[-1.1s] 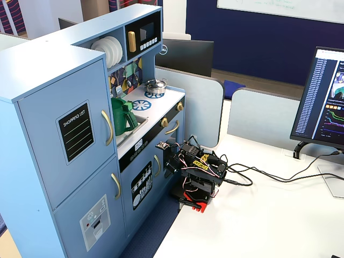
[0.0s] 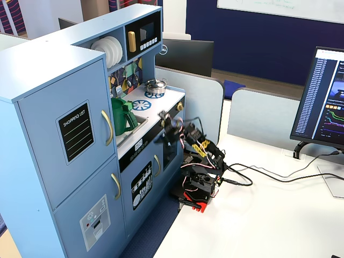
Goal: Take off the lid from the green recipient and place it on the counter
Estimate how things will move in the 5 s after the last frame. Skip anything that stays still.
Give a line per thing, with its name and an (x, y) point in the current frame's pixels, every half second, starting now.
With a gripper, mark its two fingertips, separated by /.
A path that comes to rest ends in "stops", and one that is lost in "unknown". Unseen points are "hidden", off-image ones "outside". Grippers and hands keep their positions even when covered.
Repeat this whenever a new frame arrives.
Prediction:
green lid: (117, 104) (117, 104) (117, 104) (117, 104) (117, 104) (117, 104) (125, 92) (135, 89) (143, 99) (148, 107) (148, 108)
black robot gripper: (153, 142)/(156, 140) (139, 123)/(147, 116) (129, 115)/(138, 105) (120, 112)/(130, 102) (119, 111)/(129, 102) (121, 107)/(126, 103) (130, 95)/(135, 92) (140, 92)/(146, 90) (147, 101)/(152, 99) (152, 110)/(158, 107) (157, 118)/(162, 115)

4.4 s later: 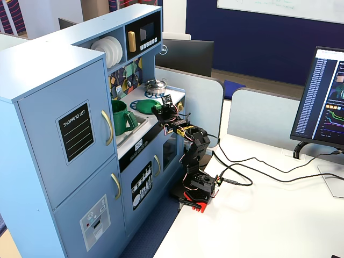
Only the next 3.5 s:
black robot gripper: (152, 109)/(157, 106) (156, 117)/(162, 113) (160, 125)/(166, 121) (163, 139)/(167, 135) (163, 161)/(165, 158) (164, 177)/(165, 175) stops

